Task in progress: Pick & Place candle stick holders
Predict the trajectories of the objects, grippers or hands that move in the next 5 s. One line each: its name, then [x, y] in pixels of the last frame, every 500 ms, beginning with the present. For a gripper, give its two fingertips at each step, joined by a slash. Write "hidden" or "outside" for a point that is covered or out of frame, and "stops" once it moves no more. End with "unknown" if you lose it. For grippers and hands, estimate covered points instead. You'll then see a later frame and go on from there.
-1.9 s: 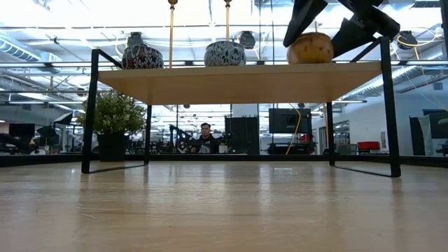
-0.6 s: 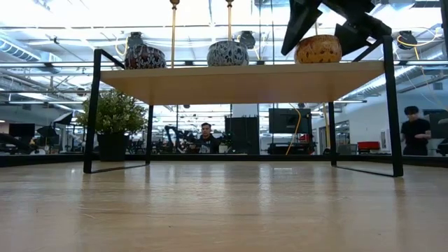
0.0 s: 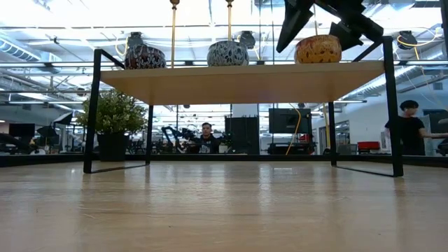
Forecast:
robot's right gripper: [281, 50]/[311, 63] outside/[289, 19] outside outside outside outside [320, 19]/[320, 19] [322, 30]/[322, 30] [322, 34]/[322, 34] [323, 42]/[323, 42] [290, 7]/[290, 7]

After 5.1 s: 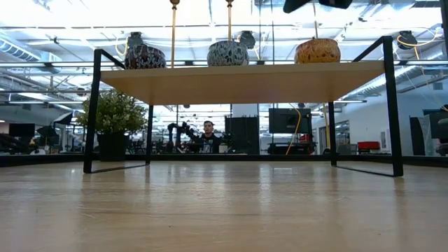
robot's right gripper: [287, 11]/[287, 11] [288, 43]/[288, 43] [294, 50]/[294, 50] [290, 59]/[290, 59] [286, 56]/[286, 56] [278, 9]/[278, 9] outside [347, 0]/[347, 0] [353, 16]/[353, 16] [346, 25]/[346, 25] [346, 26]/[346, 26]

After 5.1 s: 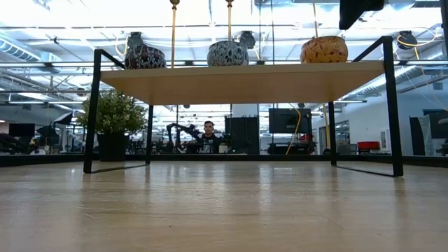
robot's right gripper: [346, 26]/[346, 26] outside [332, 26]/[332, 26] [327, 36]/[327, 36] [315, 21]/[315, 21] outside outside outside outside outside outside

